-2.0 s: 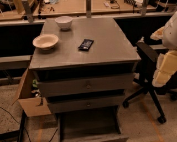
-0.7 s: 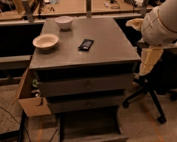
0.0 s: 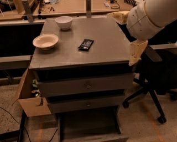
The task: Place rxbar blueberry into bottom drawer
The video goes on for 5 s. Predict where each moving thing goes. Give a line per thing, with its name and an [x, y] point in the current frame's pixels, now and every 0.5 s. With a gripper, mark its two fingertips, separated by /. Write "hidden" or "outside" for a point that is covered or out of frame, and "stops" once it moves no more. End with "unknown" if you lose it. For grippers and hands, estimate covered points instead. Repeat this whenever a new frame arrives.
robot gripper with yellow fingers: [107, 15]/[130, 65] [106, 15]/[132, 65] [102, 18]/[131, 60] [96, 22]/[130, 53] [92, 24]/[127, 46] [88, 26]/[124, 43] [85, 28]/[121, 43] [83, 30]/[115, 41] [82, 33]/[106, 41] [82, 37]/[96, 42] [77, 40]/[92, 44]

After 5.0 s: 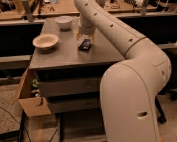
dark blue rxbar snack bar: [86, 45] [86, 45] [86, 45] [87, 45] [86, 45] [86, 45] [86, 47] [92, 44] [100, 49] [97, 51] [88, 61]
robot gripper with yellow fingers: [77, 40]/[92, 44] [76, 41]/[94, 45] [79, 43]/[94, 45] [83, 44]/[93, 45] [83, 44]/[92, 45] [82, 44]/[92, 45] [83, 45]/[93, 47] [88, 41]/[99, 45] [96, 45]/[108, 51] [94, 46]/[106, 52] [86, 56]/[97, 63]

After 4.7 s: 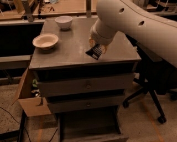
dark blue rxbar snack bar: [95, 52] [84, 66] [80, 76] [80, 83] [80, 91] [86, 96] [92, 100] [97, 106] [102, 114] [95, 115] [89, 117]
robot gripper with yellow fingers: [92, 47]/[104, 53] [82, 60]/[94, 68] [79, 69]/[90, 78] [79, 76]/[89, 86] [78, 83]/[88, 94] [84, 88]/[93, 98] [89, 93]/[97, 102] [95, 100]/[102, 107] [99, 108]/[106, 114] [98, 111]/[103, 115] [97, 113]/[100, 116]

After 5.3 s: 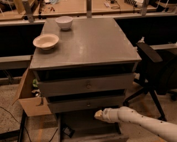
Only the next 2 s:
robot gripper with yellow fingers: [95, 116]/[97, 118] [93, 119]/[96, 121] [93, 119]/[95, 121] [91, 118]/[97, 122] [86, 113]/[101, 125]

